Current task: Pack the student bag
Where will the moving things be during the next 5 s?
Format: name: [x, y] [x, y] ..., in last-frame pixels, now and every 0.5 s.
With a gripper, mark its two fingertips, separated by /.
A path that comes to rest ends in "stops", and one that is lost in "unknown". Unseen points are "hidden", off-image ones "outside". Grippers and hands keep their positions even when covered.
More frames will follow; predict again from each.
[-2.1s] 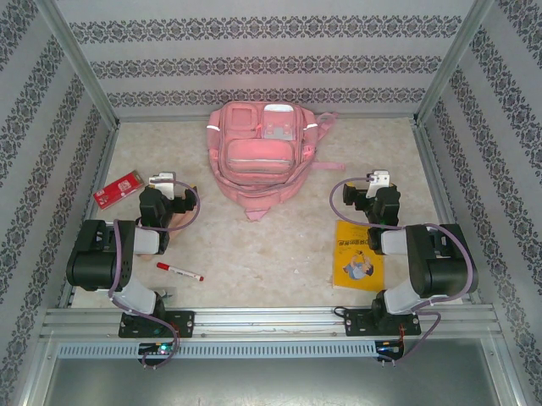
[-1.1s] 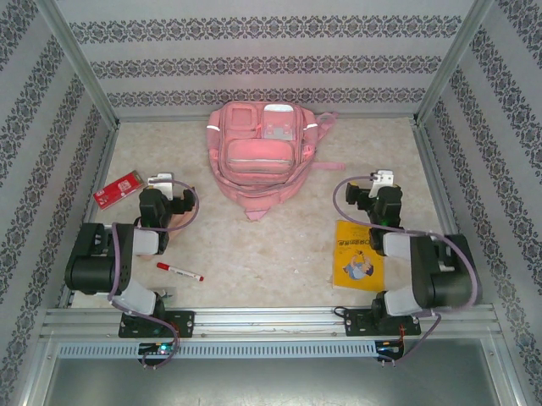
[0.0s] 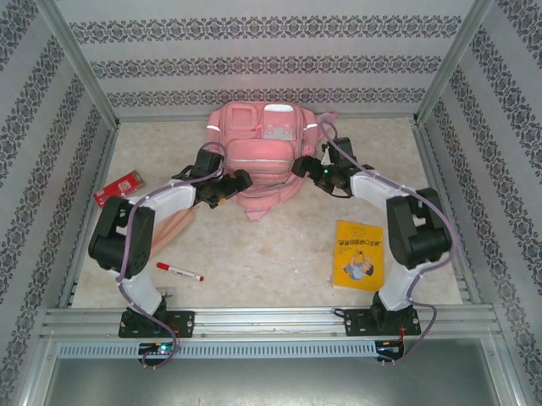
pink backpack: [262, 155] [272, 156] [291, 156] [294, 155] [294, 155] [294, 155] [294, 154] [297, 156] [296, 155] [296, 155] [294, 160]
robot's left gripper: [226, 197]/[248, 184] [222, 199]/[246, 187] [219, 189]/[245, 180] [215, 207]/[240, 196] [227, 209]/[247, 198] [228, 206]/[248, 196] [229, 207]/[248, 197] [245, 211]/[265, 203] [271, 215]/[290, 213] [272, 213]/[286, 213] [260, 209]/[271, 209]
robot's right gripper: [295, 170]/[313, 181] [299, 178]/[299, 178] [274, 204]/[285, 209] [314, 203]/[327, 204] [313, 195]/[322, 196] [313, 196]/[313, 196] [300, 197]/[300, 197] [277, 202]/[279, 202] [311, 200]/[322, 189] [303, 205]/[306, 189] [296, 197]/[296, 197]

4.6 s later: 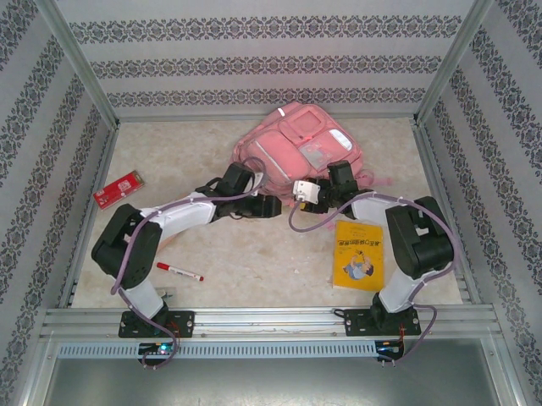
pink backpack: [296, 155] [293, 162] [288, 167] [286, 167] [287, 167] [289, 168] [291, 170] [294, 172] [300, 174] [302, 176] [306, 181]
robot's left gripper: [267, 211]/[281, 211] [262, 208]/[272, 208] [267, 206]/[275, 208] [266, 217]/[273, 220] [271, 212]/[278, 214] [274, 212]/[275, 212] [258, 204]/[258, 204] [258, 214]/[258, 214] [270, 216]/[270, 216] [241, 201]/[241, 201] [260, 216]/[260, 216]
robot's right gripper: [301, 203]/[303, 188] [293, 199]/[293, 199] [282, 207]/[282, 207] [279, 204]/[279, 204] [279, 206]/[279, 205] [278, 206]/[278, 206] [291, 204]/[291, 204] [285, 217]/[285, 201] [279, 214]/[280, 208] [291, 214]/[290, 210] [268, 220]/[268, 207]

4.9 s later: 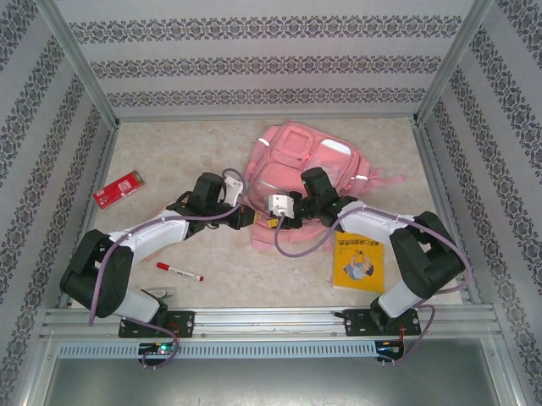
robot's left gripper: [257, 216]/[257, 216] [255, 210]/[255, 210] [236, 199]/[236, 199] [255, 201]/[255, 201] [249, 200]/[249, 200] [243, 199]/[243, 199] [240, 202]/[251, 205] [240, 209]/[252, 224] [260, 215]/[268, 233] [269, 215]/[275, 227] [273, 211]/[276, 217]
robot's right gripper: [269, 221]/[269, 207] [267, 218]/[267, 218] [285, 214]/[285, 214] [264, 226]/[265, 208] [278, 222]/[278, 222] [299, 231]/[297, 217] [277, 242]/[276, 224] [286, 231]/[286, 231] [292, 228]/[292, 227] stops

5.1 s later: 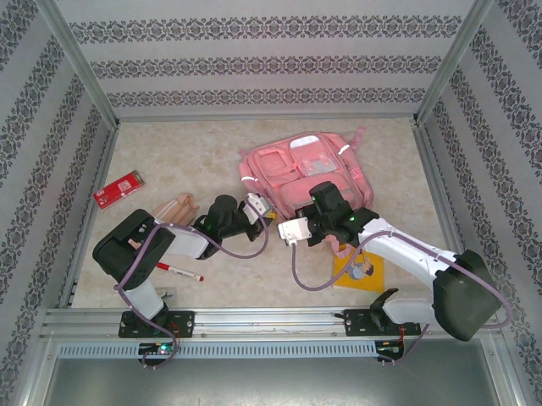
robot's left gripper: [274, 214]/[274, 214] [265, 214]/[265, 215] [245, 197]/[245, 197] [251, 208]/[258, 220] [261, 212]/[267, 221] [265, 207]/[269, 213] [264, 205]/[264, 205] [254, 195]/[255, 195] [237, 187]/[246, 192] [224, 179]/[237, 180] [234, 228]/[247, 224]
robot's right gripper: [290, 227]/[290, 226] [295, 225]/[295, 224] [296, 227]/[296, 226] [296, 227]/[296, 226] [295, 227]/[295, 226] [292, 228]/[292, 227] [292, 228]/[292, 227] [291, 223]/[291, 222] [286, 239]/[286, 209] [318, 187]/[347, 182] [342, 207]/[357, 219]

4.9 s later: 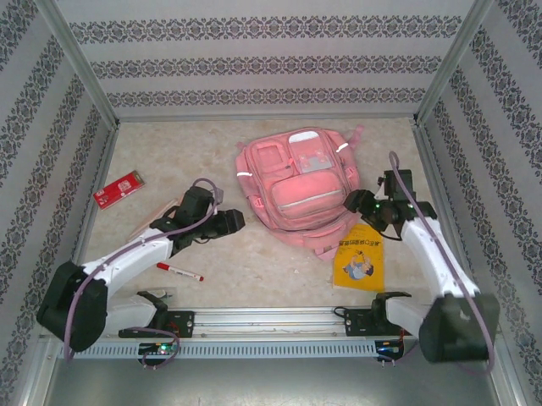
pink backpack: [301, 188] [292, 188] [284, 188] [278, 189] [278, 189] [279, 190] [279, 190] [277, 189] [275, 190] [272, 187] [267, 182]
yellow book: [358, 255] [358, 255] [358, 255] [358, 255] [358, 255] [358, 255] [358, 255] [358, 255] [358, 255] [350, 254] [337, 252]
robot's left gripper: [231, 225]/[243, 221] [228, 222]/[242, 217] [214, 226]/[230, 226] [219, 232]/[234, 230] [234, 234]/[248, 232] [251, 241]/[264, 241] [246, 219]/[263, 228] [257, 203]/[268, 222] [268, 181]/[276, 212] [273, 186]/[273, 187] [267, 163]/[267, 163]
robot's right gripper: [347, 204]/[362, 215] [329, 214]/[331, 214] [303, 225]/[303, 225] [298, 236]/[308, 235] [313, 213]/[328, 212] [318, 194]/[335, 196] [308, 203]/[317, 215] [301, 205]/[301, 205] [297, 187]/[297, 187] [299, 176]/[302, 185] [340, 231]/[355, 245]

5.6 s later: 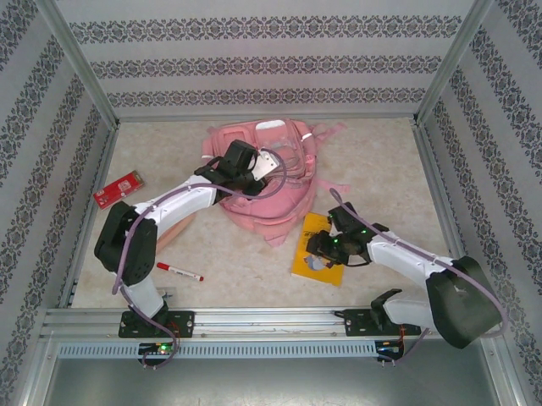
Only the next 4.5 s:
pink backpack: [262, 176] [255, 167] stops
yellow book: [321, 249] [319, 251] [320, 251] [322, 246] [313, 236] [319, 228] [338, 201] [343, 195] [332, 200] [314, 211]
robot's left gripper: [261, 178]/[262, 179] [254, 181]/[266, 189] [293, 256]/[305, 259] [295, 252]/[297, 252] [287, 246]/[289, 245] [286, 247]/[293, 246] [263, 175]/[289, 184] [251, 177]/[270, 193] [262, 182]/[262, 182] [258, 149]/[258, 150]
robot's right gripper: [309, 251]/[320, 256] [329, 249]/[343, 260] [334, 259]/[344, 268] [329, 254]/[339, 264] [315, 240]/[320, 247] [315, 251]/[317, 252] [336, 214]/[339, 214] [338, 217]/[340, 217] [330, 219]/[333, 220] [313, 233]/[315, 234]

